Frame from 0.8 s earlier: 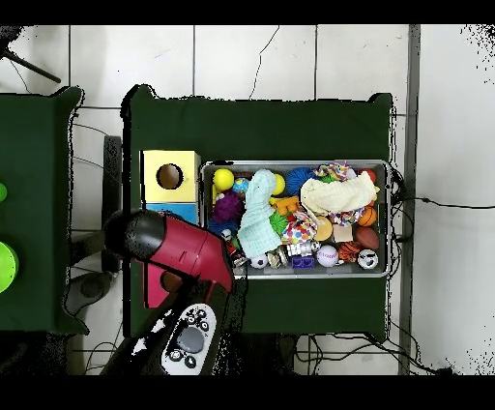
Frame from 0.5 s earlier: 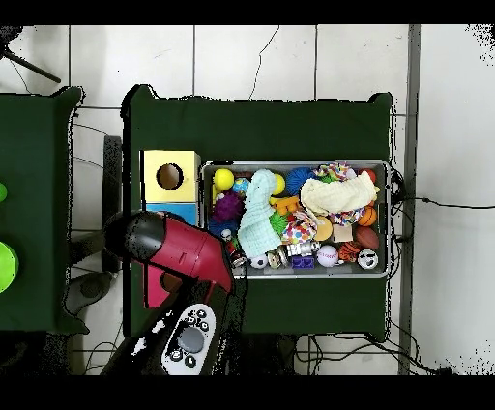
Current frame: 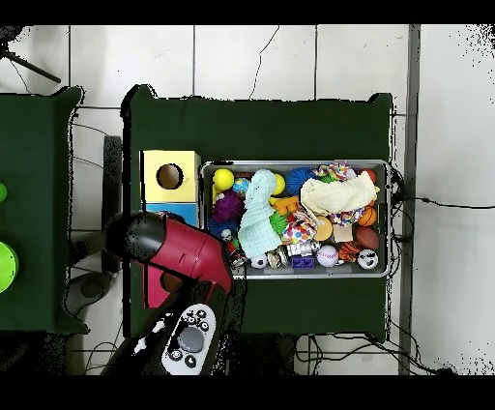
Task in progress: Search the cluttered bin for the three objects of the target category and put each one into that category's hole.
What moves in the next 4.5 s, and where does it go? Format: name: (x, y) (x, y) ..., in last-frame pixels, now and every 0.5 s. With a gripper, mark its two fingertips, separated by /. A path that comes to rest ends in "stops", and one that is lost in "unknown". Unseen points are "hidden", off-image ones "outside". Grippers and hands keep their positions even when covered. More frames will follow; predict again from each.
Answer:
gripper: (175, 229)/(178, 237) (178, 228)/(181, 236) (183, 228)/(186, 236) (184, 227)/(187, 235) (184, 220)/(189, 234) (181, 222)/(187, 235) (178, 228)/(184, 242) (179, 229)/(185, 244) (196, 239)/(196, 239) (227, 242)/(227, 242)

